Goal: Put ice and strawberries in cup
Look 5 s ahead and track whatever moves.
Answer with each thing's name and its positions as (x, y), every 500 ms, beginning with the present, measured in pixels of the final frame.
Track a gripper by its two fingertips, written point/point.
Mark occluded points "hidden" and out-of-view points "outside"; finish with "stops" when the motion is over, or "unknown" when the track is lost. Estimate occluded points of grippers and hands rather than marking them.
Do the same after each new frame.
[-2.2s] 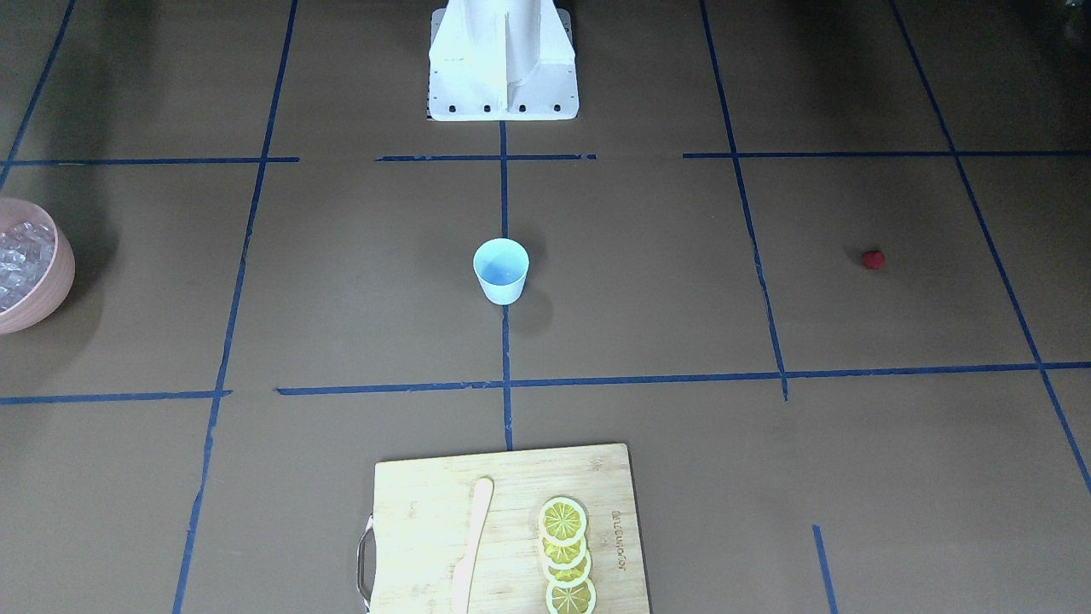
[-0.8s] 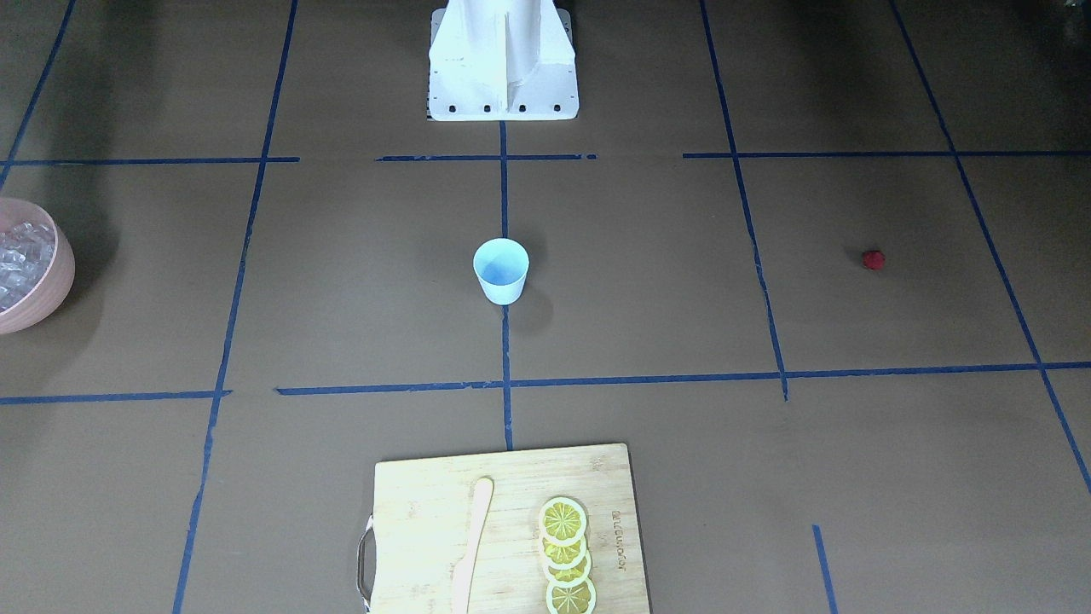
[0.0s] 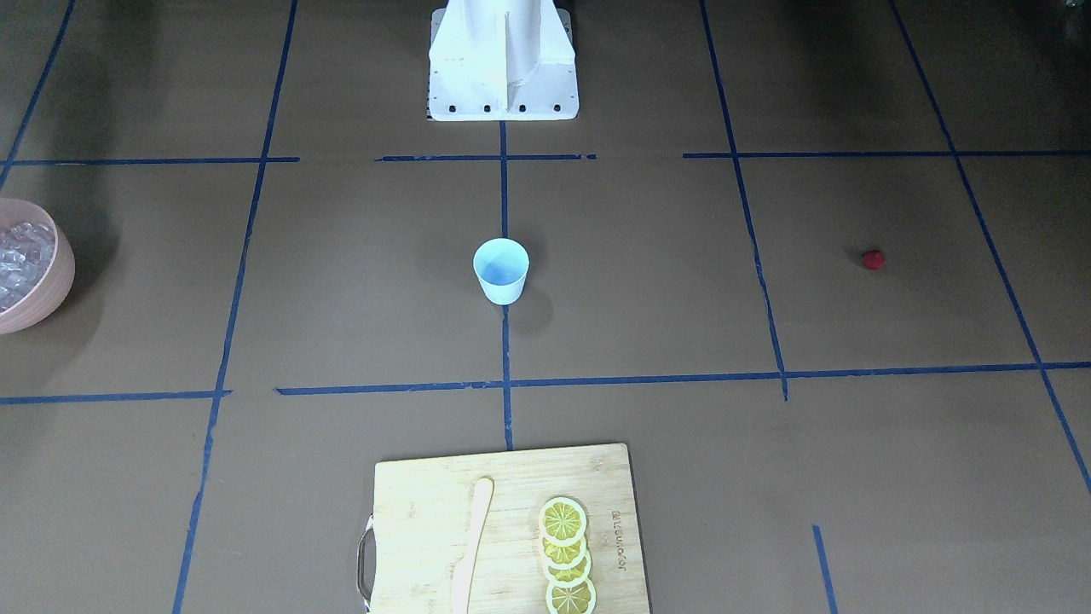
clear ice cube: hidden hidden (32, 217) (160, 226) (324, 237) (488, 249) (494, 254) hidden hidden hidden hidden
robot's right gripper: outside outside (19, 216)/(2, 220) (211, 214)/(195, 217) (429, 221)/(415, 220) (501, 250)/(487, 248) (510, 254)/(490, 252) (521, 252)/(475, 246) (462, 243)/(411, 235) (257, 229)/(208, 220) (105, 212)/(51, 203)

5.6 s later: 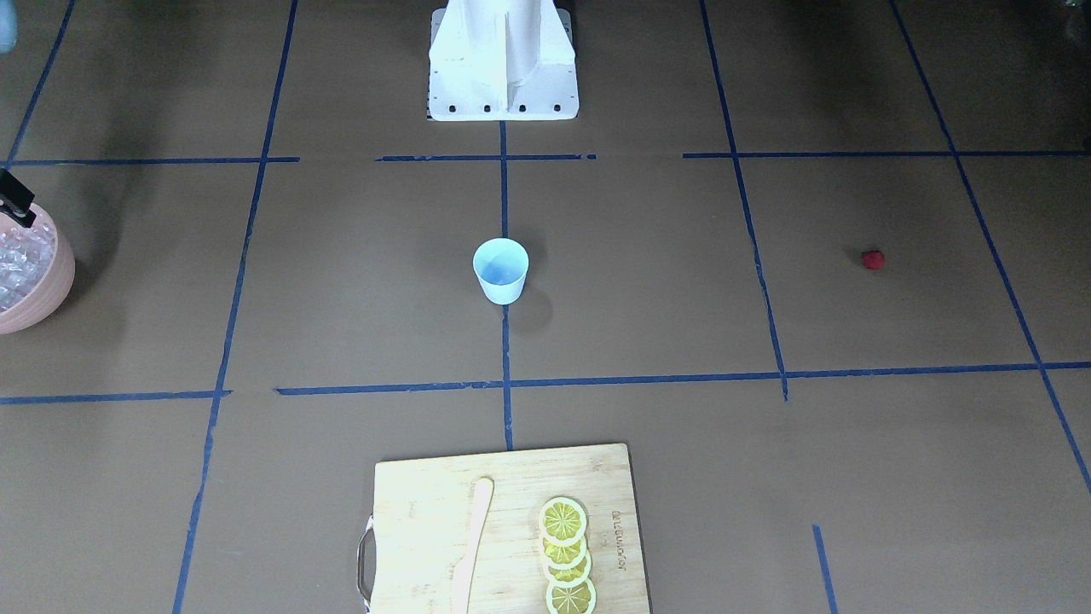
clear ice cube: (12, 259) (12, 259) (12, 259) (12, 259) (12, 259) (11, 259) (9, 259) (24, 243) (41, 224) (78, 213) (320, 212)
robot's right gripper: (26, 225)/outside (24, 245)/outside (24, 257)/outside (25, 262)/outside (28, 262)/outside (33, 259)/outside (24, 259)/(1, 257) (23, 249)/(7, 248) (25, 215)/(9, 215) (186, 207)/(172, 206) (418, 197)/(405, 195)

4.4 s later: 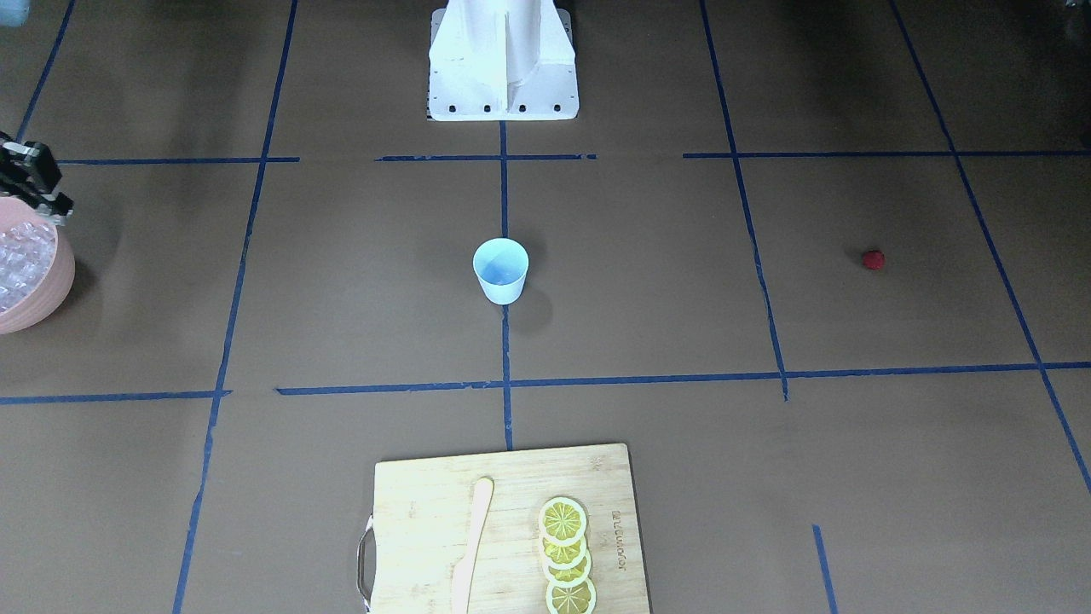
clear ice cube: (51, 213) (294, 212) (461, 220) (478, 245) (493, 268) (498, 270) stops
robot's right gripper: (155, 208)/(141, 208) (398, 196)/(385, 194) (490, 228)/(476, 224) (500, 245)/(487, 241) (508, 249)/(481, 241) (499, 249)/(469, 239) (335, 239)/(300, 228) (153, 218)/(91, 211) (23, 226)/outside (4, 258)/outside (0, 268)/outside

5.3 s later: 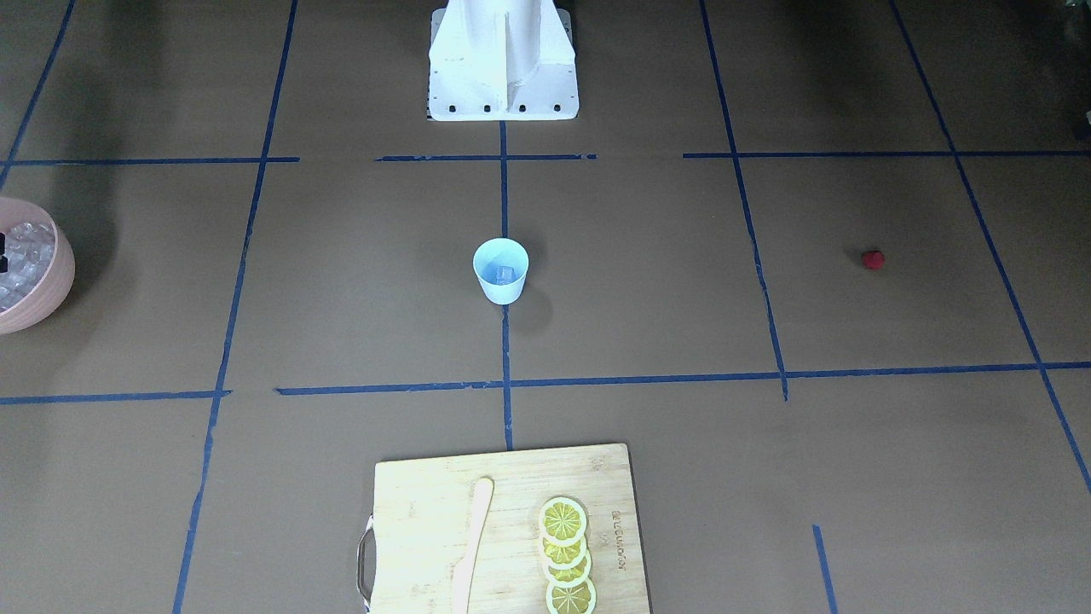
clear ice cube: hidden hidden hidden hidden hidden hidden (269, 205) (389, 224) (496, 241) (501, 242) (498, 255)
robot's right gripper: (3, 268)/outside (8, 269)/outside (2, 274)/outside outside outside (67, 232)/(49, 234) (315, 203)/(301, 204) (482, 234)/(468, 231) (512, 241)/(498, 238) stops

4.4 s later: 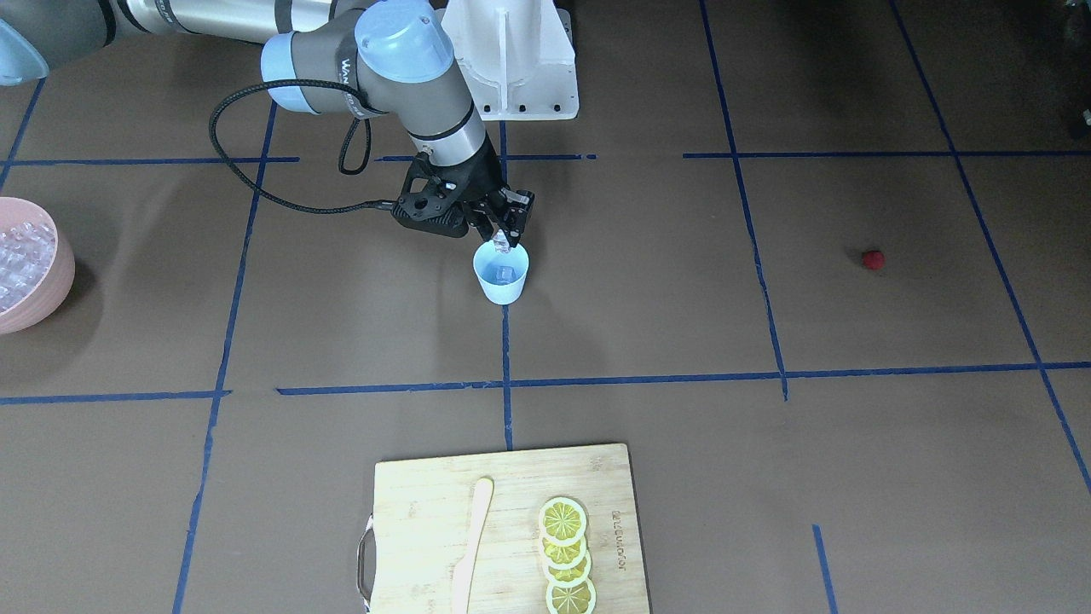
clear ice cube: (501, 241) (498, 253) (496, 266) stops
robot's left gripper: outside/(1080, 132) outside/(1080, 132) outside/(1080, 132) outside/(1061, 147) (1033, 188)/(981, 188) (950, 227)/(897, 230) (909, 239)/(856, 243) (901, 260)/(849, 261) (898, 262)/(849, 264) (895, 263)/(853, 264) (885, 264)/(862, 265)
robot's right gripper: (517, 242)/(492, 237) (517, 244)/(492, 238) (506, 246)/(477, 240) (373, 230)/(319, 218) (182, 199)/(123, 197) (32, 182)/outside (2, 179)/outside stops

